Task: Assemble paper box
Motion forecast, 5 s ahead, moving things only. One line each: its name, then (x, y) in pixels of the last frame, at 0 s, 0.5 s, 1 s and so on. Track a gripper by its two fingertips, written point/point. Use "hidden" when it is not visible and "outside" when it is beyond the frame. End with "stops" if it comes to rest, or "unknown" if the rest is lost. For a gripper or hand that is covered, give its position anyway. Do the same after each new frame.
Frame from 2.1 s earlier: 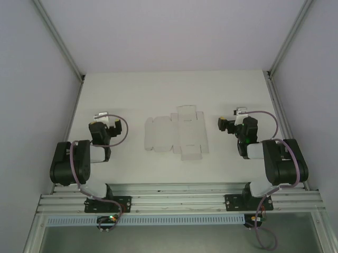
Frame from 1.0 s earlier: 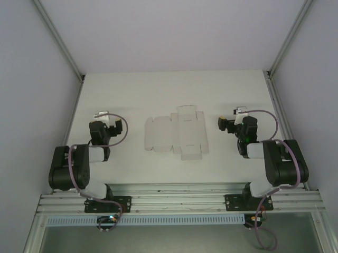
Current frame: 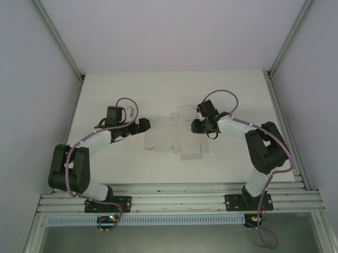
white paper box: (177, 133) (177, 133) (176, 131) (176, 125) (176, 119) (177, 111) (185, 102) (186, 101) (188, 106) (180, 128) (178, 130)
robot's left gripper: (136, 127)/(149, 123) (144, 130)/(156, 125) (148, 129)/(158, 123) (156, 127)/(161, 124) (159, 123)/(159, 123) (159, 107)/(159, 107) (161, 103)/(161, 103) (161, 102)/(162, 102) (150, 106)/(160, 107) (129, 122)/(146, 120) (126, 122)/(143, 120)
robot's right gripper: (193, 127)/(200, 126) (196, 129)/(200, 130) (196, 129)/(200, 129) (194, 127)/(198, 127) (199, 129)/(204, 130) (214, 117)/(225, 120) (210, 113)/(213, 113) (212, 113)/(213, 113) (214, 116)/(214, 116) (205, 126)/(205, 126) (197, 112)/(197, 112)

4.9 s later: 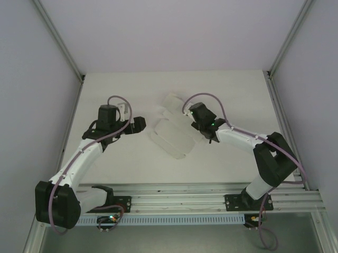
white paper box: (178, 128) (175, 137) (173, 135) (172, 136) (171, 135) (171, 133) (171, 133) (170, 133) (170, 134) stops
robot's left gripper: (127, 122)/(143, 120) (127, 121)/(144, 118) (136, 121)/(152, 119) (143, 119)/(159, 118) (142, 116)/(160, 115) (133, 125)/(148, 123) (143, 125)/(150, 124) (152, 121)/(155, 121) (159, 120)/(162, 120) (164, 121)/(170, 123) (163, 121)/(173, 125)
robot's right gripper: (200, 113)/(200, 113) (185, 118)/(185, 118) (182, 117)/(182, 117) (183, 119)/(183, 119) (184, 119)/(184, 119) (186, 115)/(186, 115) (187, 116)/(187, 116) stops

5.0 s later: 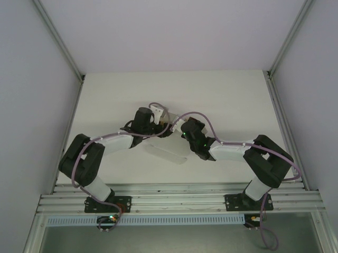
white paper box: (172, 135) (170, 134) (170, 134) (171, 135) (172, 136) (173, 139) (175, 141) (175, 143) (174, 146) (177, 147) (176, 147)
robot's left gripper: (164, 121)/(173, 125) (128, 112)/(145, 112) (118, 117)/(133, 112) (137, 118)/(150, 118) (143, 127)/(154, 128) (150, 129)/(158, 131) (158, 130)/(162, 132) (159, 129)/(159, 129) (163, 129)/(163, 129) (166, 130)/(166, 130) (165, 129)/(166, 130)
robot's right gripper: (189, 118)/(189, 118) (186, 115)/(186, 115) (178, 117)/(178, 117) (178, 118)/(178, 118) (179, 118)/(179, 118) (179, 121)/(179, 121) (180, 124)/(180, 124) (180, 127)/(181, 124) (180, 132)/(192, 119) (177, 114)/(190, 106) (175, 128)/(184, 122)

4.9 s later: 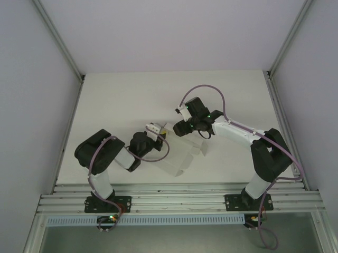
white paper box: (176, 147) (175, 146) (178, 143) (176, 143) (174, 142) (172, 141) (171, 140) stops
robot's left gripper: (165, 129)/(166, 130) (167, 126)/(168, 127) (168, 123)/(169, 123) (167, 121)/(168, 121) (162, 123)/(163, 123) (156, 120)/(157, 120) stops
robot's right gripper: (175, 128)/(184, 122) (174, 128)/(183, 123) (175, 128)/(184, 123) (176, 128)/(182, 126) (180, 122)/(192, 119) (191, 123)/(208, 117) (188, 128)/(205, 122) (187, 126)/(203, 123) (197, 130)/(214, 128) (196, 135)/(213, 134) (184, 129)/(200, 126)

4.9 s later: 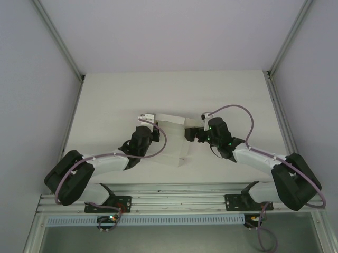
white paper box: (169, 138) (168, 139) (164, 133) (163, 133) (159, 133) (159, 133) (159, 134) (157, 136) (157, 137) (160, 135) (162, 134)
robot's left gripper: (154, 120)/(155, 120) (155, 120)/(155, 120) (148, 116)/(148, 116) (148, 114)/(149, 114) (145, 114)/(146, 114) (144, 115)/(144, 115) (145, 116)/(146, 116) (145, 118)/(145, 118) (142, 119)/(142, 119) (144, 119)/(144, 119) (147, 113)/(147, 113)
robot's right gripper: (186, 129)/(202, 126) (182, 129)/(198, 126) (205, 125)/(222, 121) (206, 122)/(223, 122) (177, 126)/(192, 120) (179, 123)/(195, 118) (184, 128)/(196, 121) (175, 126)/(184, 118) (173, 128)/(182, 121) (172, 122)/(180, 116) (181, 108)/(182, 108)

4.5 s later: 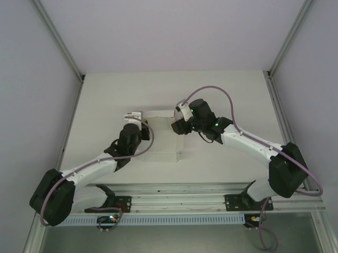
white paper box: (160, 135) (162, 134) (164, 132) (165, 129) (162, 127) (164, 132) (165, 135) (167, 135) (167, 135) (167, 137) (161, 132)
robot's left gripper: (144, 119)/(144, 119) (147, 114)/(147, 114) (147, 114)/(148, 114) (149, 114)/(149, 114) (154, 108)/(155, 109) (165, 118)/(166, 118) (169, 120)/(170, 128) (170, 104)/(173, 122) (120, 90)/(139, 97) (108, 121)/(128, 121) (110, 122)/(130, 122)
robot's right gripper: (172, 122)/(180, 116) (181, 108)/(181, 108) (182, 109)/(183, 109) (170, 116)/(185, 109) (186, 114)/(204, 110) (212, 128)/(231, 131) (216, 131)/(235, 135) (213, 133)/(232, 135) (188, 128)/(202, 121) (165, 129)/(172, 120) (168, 127)/(170, 125)

